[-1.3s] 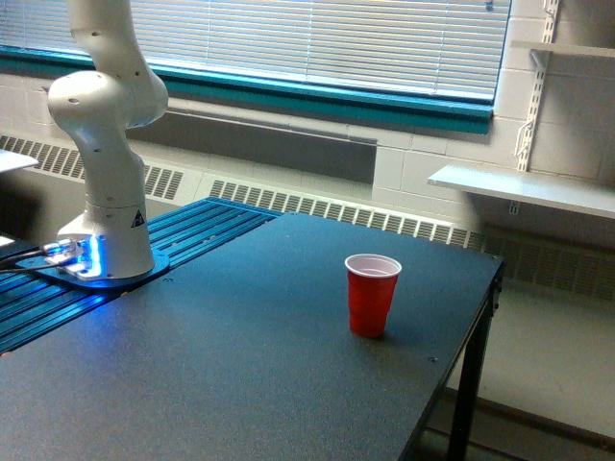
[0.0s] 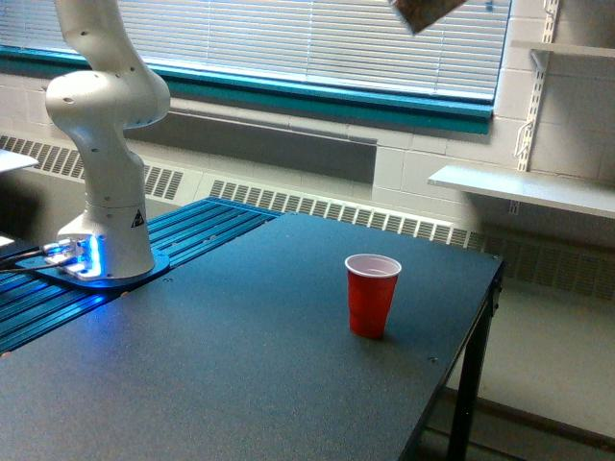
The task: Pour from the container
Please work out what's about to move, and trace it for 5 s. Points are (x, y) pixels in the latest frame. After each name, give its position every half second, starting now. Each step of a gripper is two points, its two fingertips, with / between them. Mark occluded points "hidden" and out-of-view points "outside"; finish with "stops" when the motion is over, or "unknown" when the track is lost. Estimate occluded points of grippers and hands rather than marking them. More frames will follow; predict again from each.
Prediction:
clear plastic cup: (432, 3) (406, 48) (380, 94) (358, 131) (344, 153) (337, 168) (334, 176) (329, 182) (327, 186) (328, 188) (327, 192)
brown almonds: (426, 11) (397, 59) (368, 108) (344, 148) (330, 169) (322, 180) (319, 187) (317, 193) (317, 196) (319, 198) (320, 202)
gripper: outside (397, 56)/(397, 58) (367, 111)/(367, 113) (353, 142)/(353, 143) (338, 164)/(338, 165) (332, 177)/(332, 177) (330, 184)/(329, 185) (324, 189)/(324, 190) (321, 192)/(321, 193) stops

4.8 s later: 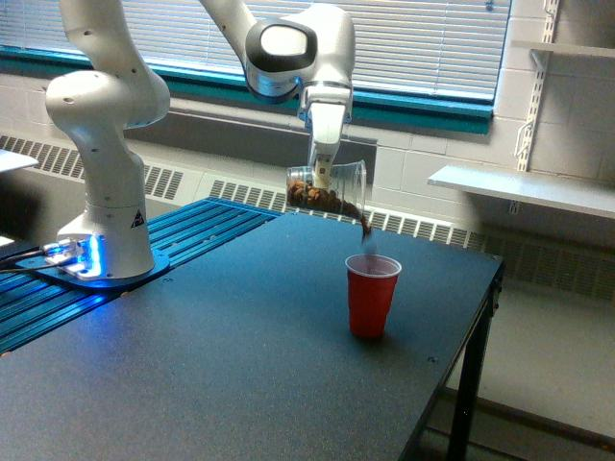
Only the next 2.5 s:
brown almonds: (320, 200) (321, 204) (323, 208) (326, 209) (339, 217) (363, 232)

